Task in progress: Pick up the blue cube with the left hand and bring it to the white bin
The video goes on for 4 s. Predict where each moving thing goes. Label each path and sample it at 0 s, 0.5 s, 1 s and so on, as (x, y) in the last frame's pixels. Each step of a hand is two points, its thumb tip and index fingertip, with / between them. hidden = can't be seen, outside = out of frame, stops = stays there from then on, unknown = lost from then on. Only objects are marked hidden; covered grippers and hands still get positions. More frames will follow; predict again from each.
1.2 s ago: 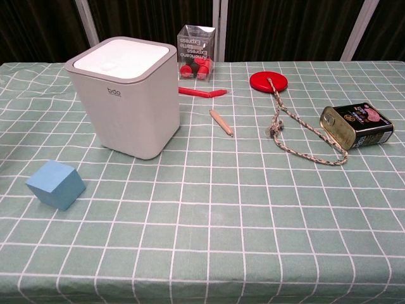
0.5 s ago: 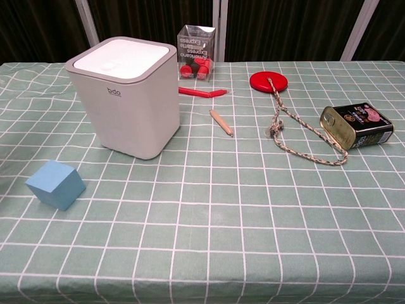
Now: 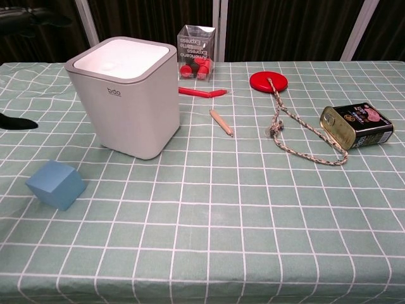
blue cube: (56, 185) (56, 185) (56, 185) (56, 185) (56, 185) (52, 189) (19, 105) (49, 37) hidden
white bin lid: (121, 59) (121, 59) (119, 52) (134, 31) (139, 26) stops
left five-fingered robot hand: (38, 125)/(72, 22) (69, 139)/(110, 47) (72, 133)/(111, 39) (22, 151)/(60, 57) (26, 207)/(73, 128) (46, 211)/(70, 167) (20, 128)/(33, 91) (56, 59)/(67, 24) (62, 54)/(75, 3)

